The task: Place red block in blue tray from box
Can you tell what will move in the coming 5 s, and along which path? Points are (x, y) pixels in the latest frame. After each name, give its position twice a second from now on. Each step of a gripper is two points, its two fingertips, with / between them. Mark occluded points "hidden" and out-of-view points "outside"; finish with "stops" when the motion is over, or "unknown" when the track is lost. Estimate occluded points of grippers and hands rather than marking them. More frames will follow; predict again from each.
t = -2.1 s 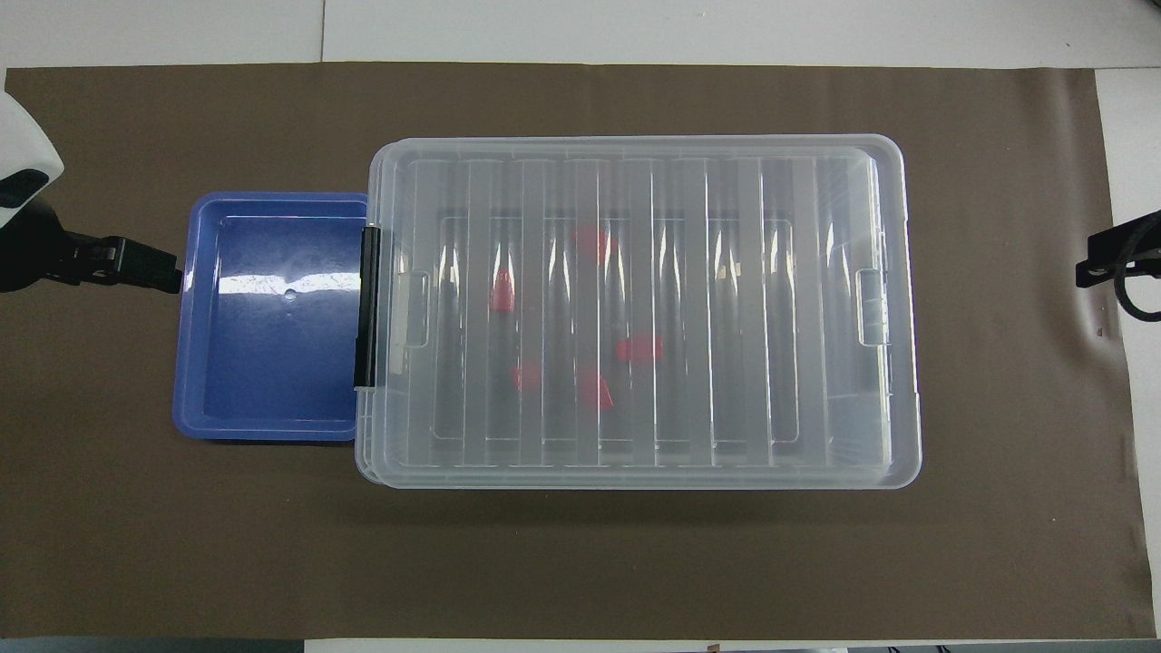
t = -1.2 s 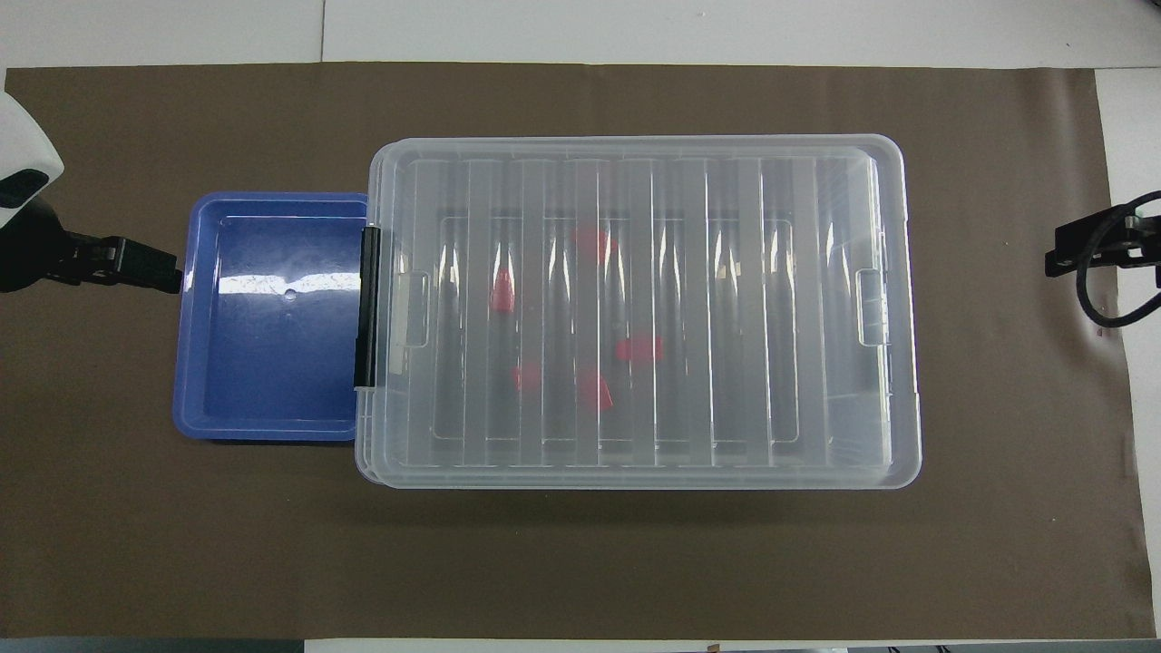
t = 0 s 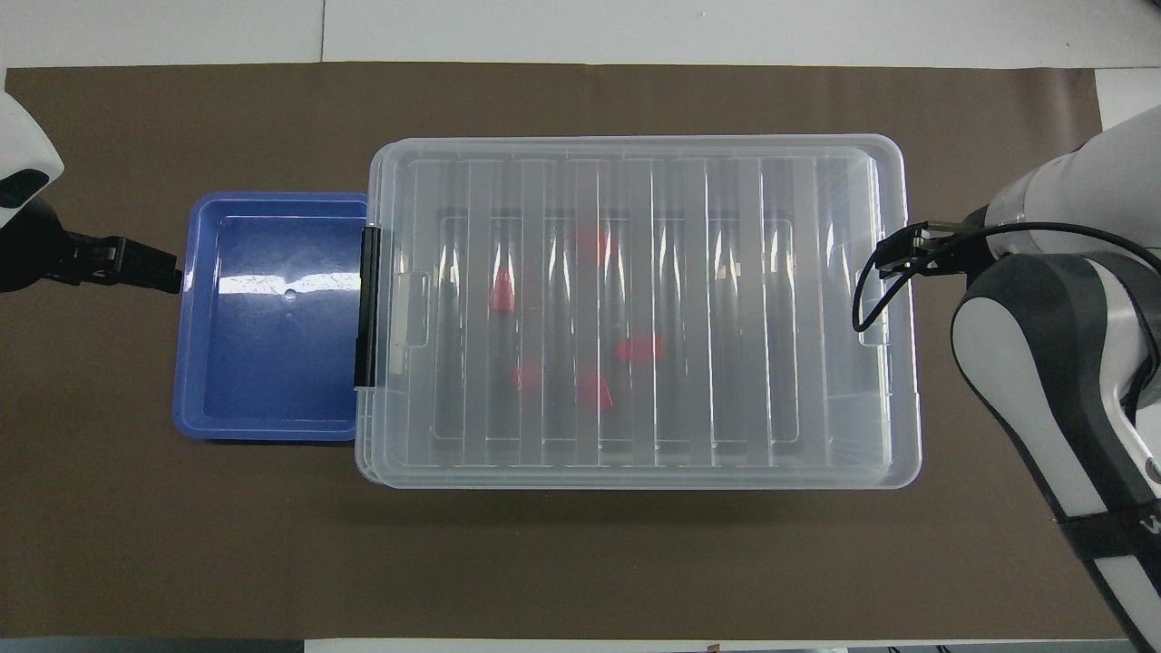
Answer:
clear plastic box lid: (644, 312) (644, 312) (663, 312) (707, 315) (755, 316) (794, 316) (831, 317) (842, 317) stops
robot's left gripper: (165, 277)/(71, 271) (165, 277)/(71, 271) (165, 277)/(71, 271) (166, 278)/(71, 271) (172, 282)/(78, 274) (257, 282)/(163, 270) (399, 280)/(310, 266) (489, 280)/(413, 270) (507, 292)/(437, 283) (538, 301)/(474, 296) (531, 297)/(486, 295)
robot's right gripper: (969, 278)/(888, 267) (956, 290)/(878, 280) (984, 292)/(907, 284) (1034, 291)/(956, 289) (1078, 291)/(1001, 293) (1118, 293)/(1040, 299) outside/(1084, 307) outside/(1098, 310) outside/(1101, 309) outside/(1100, 289) (1143, 299)/(1048, 297)

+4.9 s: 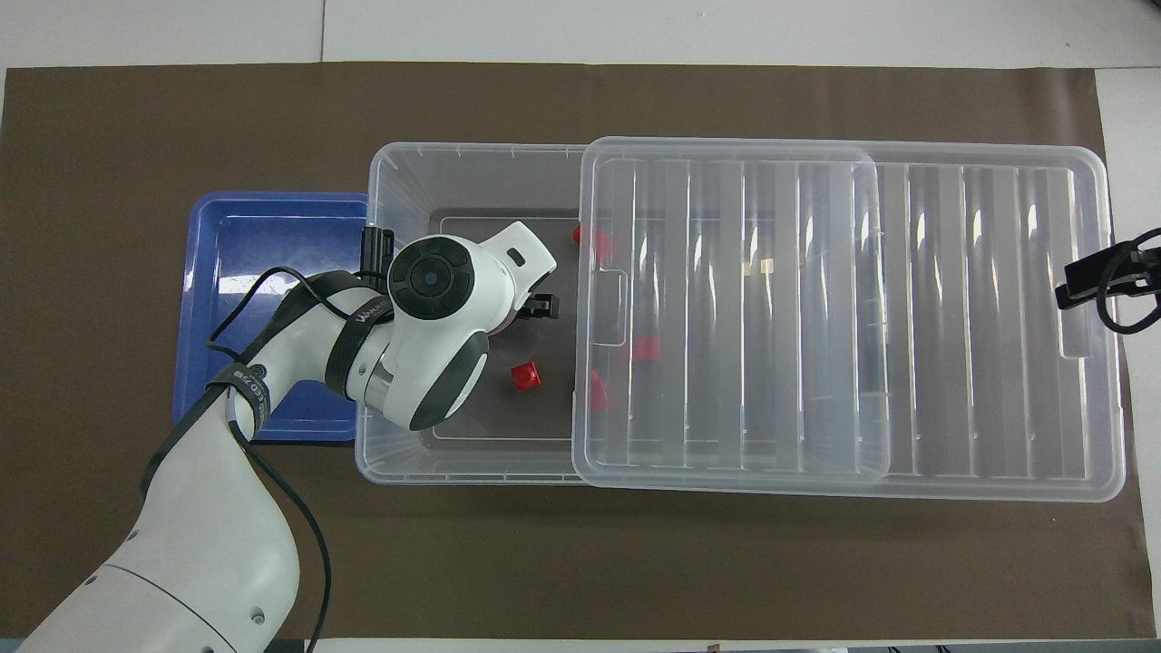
clear plastic box lid: (845, 317) (845, 317) (845, 317) (845, 317) (845, 317) (845, 317) (830, 315) (796, 313) (754, 312) (707, 312) (675, 312)
red block: hidden (493, 288) (450, 293) (365, 285) (265, 274) (268, 282) (276, 285) stops
robot's left gripper: (537, 302)/(479, 299) (511, 287)/(488, 287) (463, 295)/(436, 296) (372, 283)/(343, 287) (265, 279)/(238, 279) (271, 290)/(247, 289) (286, 291)/(263, 290) (298, 288)/(237, 283) (251, 276)/(174, 270) (210, 250)/(118, 245) (169, 249)/(69, 250)
robot's right gripper: (1159, 297)/(1066, 297) (1134, 299)/(1040, 296) (1145, 290)/(1054, 289) outside (1149, 309)/(1148, 309) (1139, 307)/(1138, 307) (1104, 298)/(1103, 298) (1072, 291)/(1071, 291) (1023, 284)/(1023, 284) (978, 281)/(977, 281) (940, 281)/(939, 281)

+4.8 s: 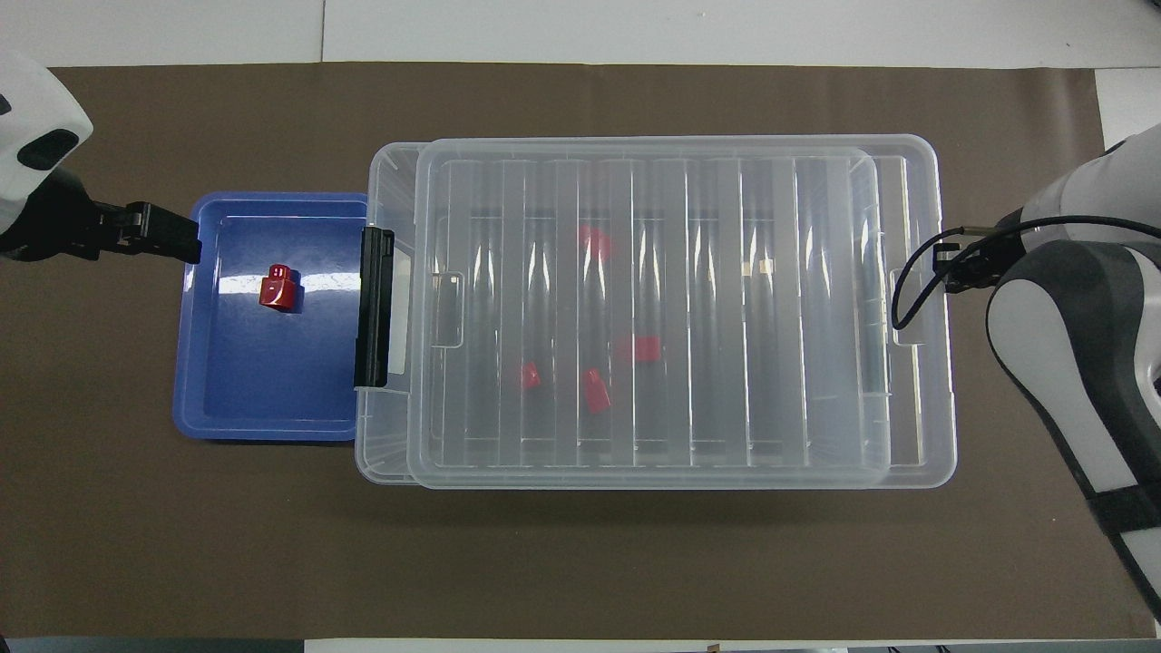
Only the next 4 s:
clear plastic box lid: (680, 312) (667, 312) (658, 312) stops
robot's left gripper: (187, 248)/(91, 246) (170, 262)/(71, 267) (167, 263)/(67, 267) (152, 261)/(52, 268) (137, 267)/(37, 274) stops
robot's right gripper: (952, 281)/(952, 280) (939, 281)/(938, 281) (923, 282)/(922, 282) (923, 282)/(922, 282) (923, 283)/(923, 283) (1039, 290)/(1029, 288) outside/(1075, 283) outside/(1079, 271) outside/(1092, 265)

